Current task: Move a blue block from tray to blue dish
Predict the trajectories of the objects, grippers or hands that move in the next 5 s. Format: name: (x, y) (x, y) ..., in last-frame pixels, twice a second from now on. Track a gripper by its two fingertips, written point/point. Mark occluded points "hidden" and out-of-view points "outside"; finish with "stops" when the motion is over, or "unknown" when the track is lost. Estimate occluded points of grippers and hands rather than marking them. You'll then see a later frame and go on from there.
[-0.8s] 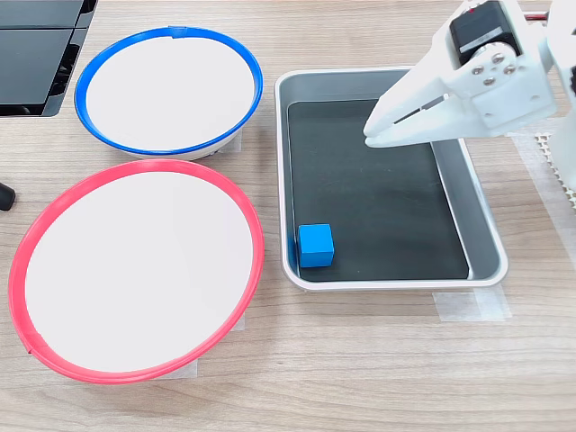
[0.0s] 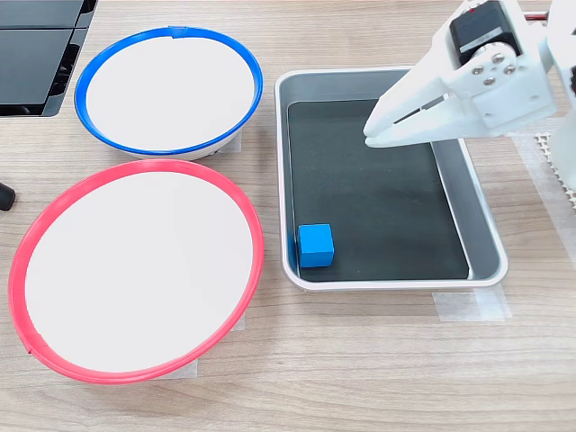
blue block: (316, 246) (316, 246) (316, 246) (316, 246) (316, 241) (319, 219) (338, 155) (244, 91) (171, 105) (169, 127) (169, 127)
white gripper: (365, 133)/(367, 143) (365, 137)/(370, 144) (357, 159)/(368, 155) (325, 239)/(343, 201) (313, 252)/(326, 214) (316, 235)/(326, 205) (324, 168)/(347, 144) (227, 92)/(260, 85) (123, 73)/(194, 74) (190, 74)/(231, 82) (320, 110)/(323, 122)

